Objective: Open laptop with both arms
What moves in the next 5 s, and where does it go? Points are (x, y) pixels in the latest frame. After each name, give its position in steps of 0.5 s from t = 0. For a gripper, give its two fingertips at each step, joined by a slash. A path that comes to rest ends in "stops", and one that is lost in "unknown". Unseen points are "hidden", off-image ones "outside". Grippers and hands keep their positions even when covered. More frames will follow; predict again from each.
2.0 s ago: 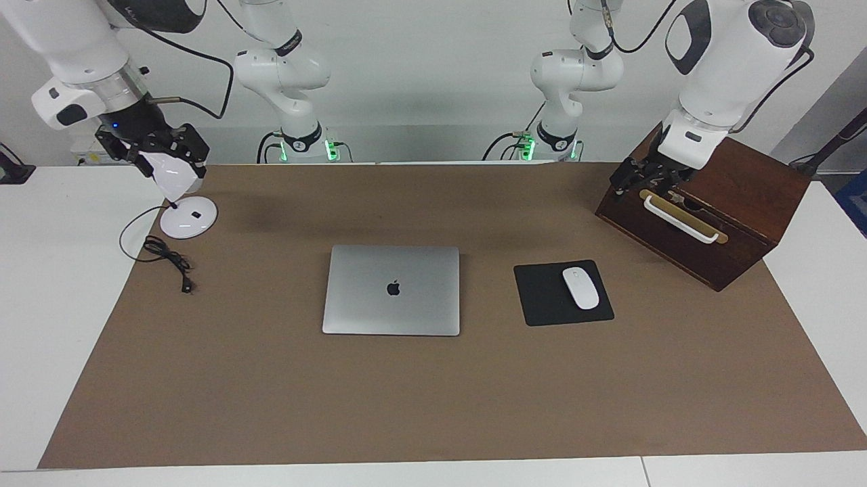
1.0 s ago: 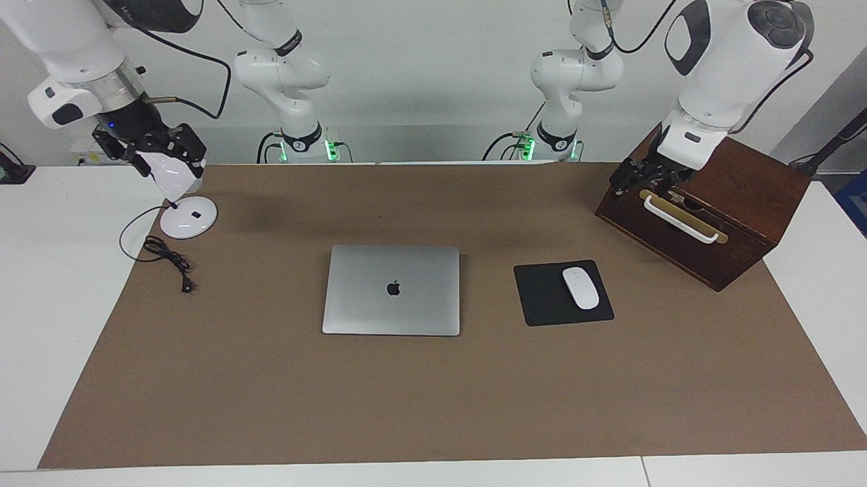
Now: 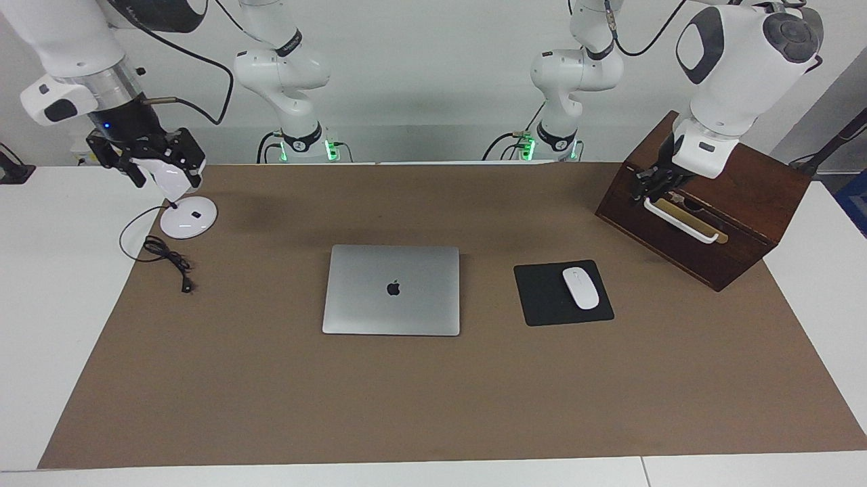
robot's left gripper: (633, 203)/(650, 199) (617, 203)/(618, 203) (597, 214)/(597, 213) (562, 234)/(562, 234) (546, 243)/(546, 243) (521, 250)/(521, 250) (494, 258)/(494, 258) (475, 262)/(475, 262) (461, 262)/(461, 261) (454, 261)/(454, 261) (451, 263)/(451, 263)
robot's right gripper: (147, 190)/(198, 189) (172, 216)/(222, 214) (226, 232)/(268, 228) (301, 226)/(334, 219) (338, 205)/(363, 204) (374, 194)/(393, 198) (364, 207)/(385, 209) (363, 210)/(385, 208) (362, 218)/(384, 215) (372, 216)/(393, 214) (370, 227)/(390, 227)

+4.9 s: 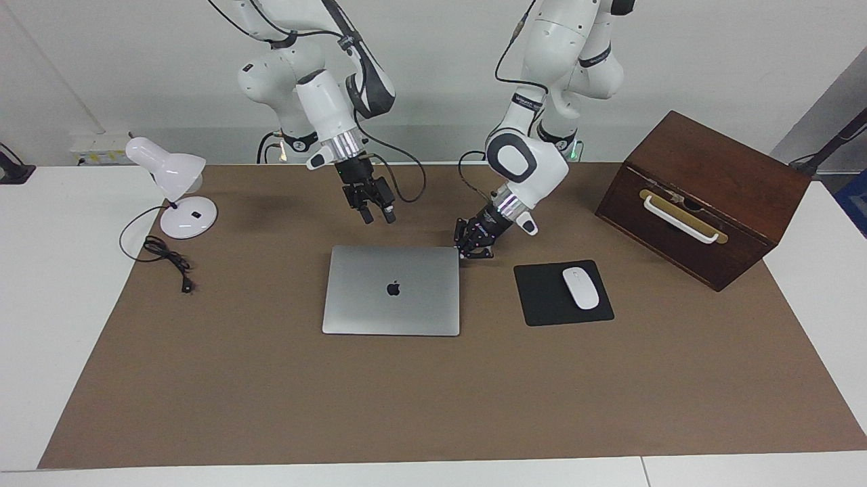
robot's right gripper: (371, 222)/(391, 221) (370, 231)/(391, 231) (372, 235)/(393, 237) (375, 241)/(396, 243) (376, 245)/(398, 247) (376, 247)/(398, 250) (376, 248)/(398, 251) (380, 251)/(402, 252) (386, 255)/(409, 256) (388, 260)/(412, 260) (389, 266)/(412, 267)

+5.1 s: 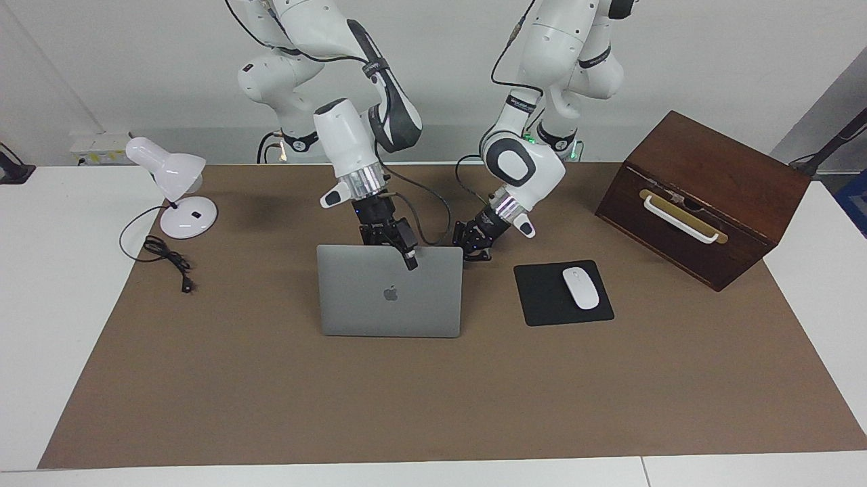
robot's right gripper: (389, 267)/(412, 268) (390, 276)/(413, 278) (388, 282)/(412, 285) (387, 287)/(411, 291) (383, 295)/(408, 298) (383, 301)/(408, 305) (384, 308)/(410, 311) (385, 312)/(412, 315) (388, 310)/(415, 314) (379, 285)/(404, 288) (376, 243)/(393, 251)

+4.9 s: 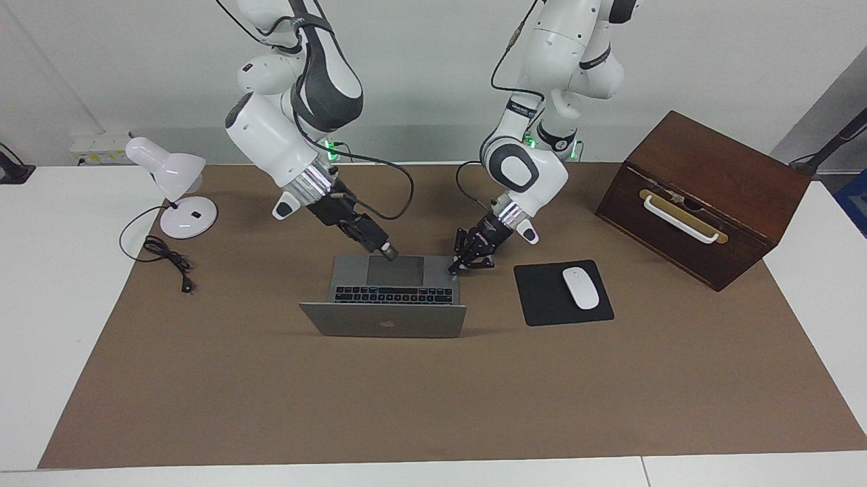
robot's left gripper: (452, 273)/(452, 273) (467, 287)/(467, 287) (495, 303)/(495, 303) (535, 296)/(536, 295) (585, 267)/(585, 267) (617, 221)/(618, 220) (627, 197)/(639, 193) (632, 206)/(662, 193) (633, 204)/(669, 193) (635, 201)/(671, 190) (632, 197)/(670, 189)
robot's right gripper: (375, 250)/(393, 257) (354, 223)/(374, 232) (296, 222)/(326, 226) (260, 221)/(300, 220) (225, 215)/(268, 213) (206, 208)/(256, 207) (180, 198)/(230, 198) (166, 187)/(217, 188) stops

